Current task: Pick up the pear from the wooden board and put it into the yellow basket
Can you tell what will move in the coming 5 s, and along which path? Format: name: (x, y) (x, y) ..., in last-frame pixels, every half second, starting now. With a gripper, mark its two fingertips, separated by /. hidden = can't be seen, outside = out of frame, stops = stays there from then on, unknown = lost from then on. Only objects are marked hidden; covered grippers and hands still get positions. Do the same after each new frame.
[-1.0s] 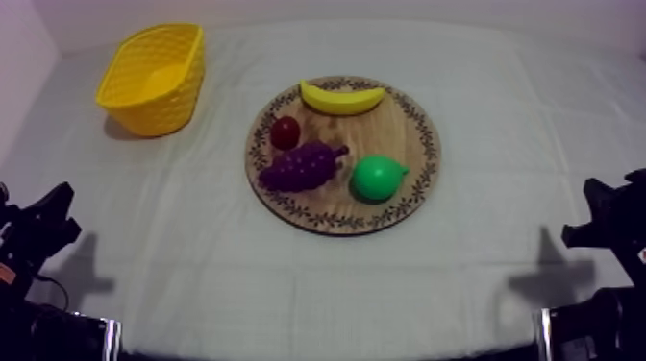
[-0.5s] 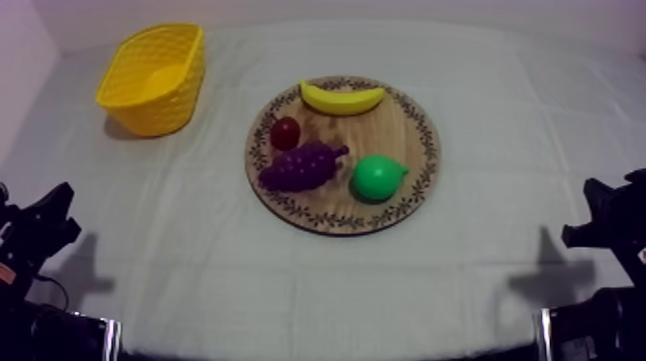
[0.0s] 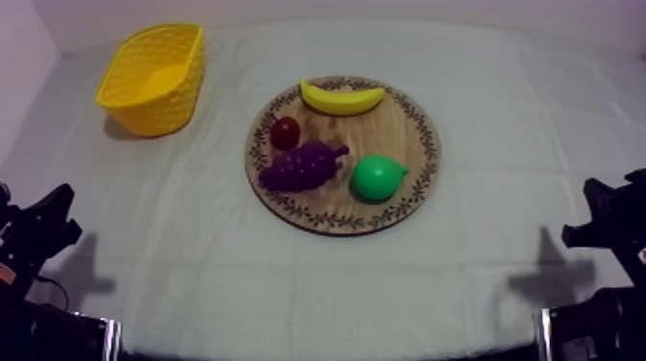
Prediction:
green toy pear: (378, 177) (378, 177) (378, 177) (378, 177) (378, 177) (378, 177) (378, 177) hidden hidden hidden (341, 115)
robot's left gripper: (70, 192)/(70, 192) (59, 160)/(59, 160) (63, 2)/(67, 3) outside (306, 92)/(311, 97) (280, 107)/(331, 162) (294, 118)/(341, 167) (324, 131)/(363, 177) (345, 150)/(377, 198) (358, 166)/(383, 207) (331, 108)/(364, 146)

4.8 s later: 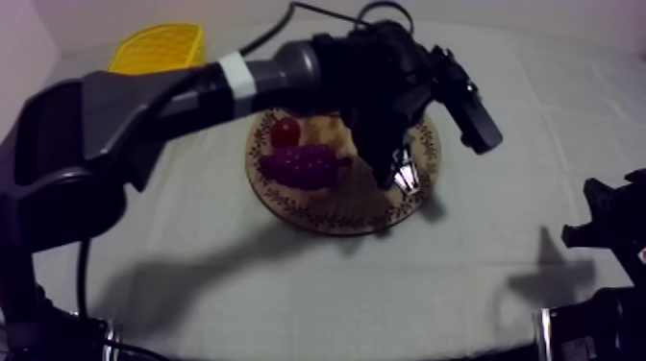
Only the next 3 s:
green toy pear: (392, 154) (265, 55) (166, 39) (143, 65) (151, 73) (153, 77) (153, 80)
robot's left gripper: (357, 143)/(384, 184) (250, 53)/(288, 82) (138, 62)/(174, 73) (125, 77)/(158, 83) (133, 90)/(169, 96) (146, 72)/(150, 72) (104, 92)/(104, 92)

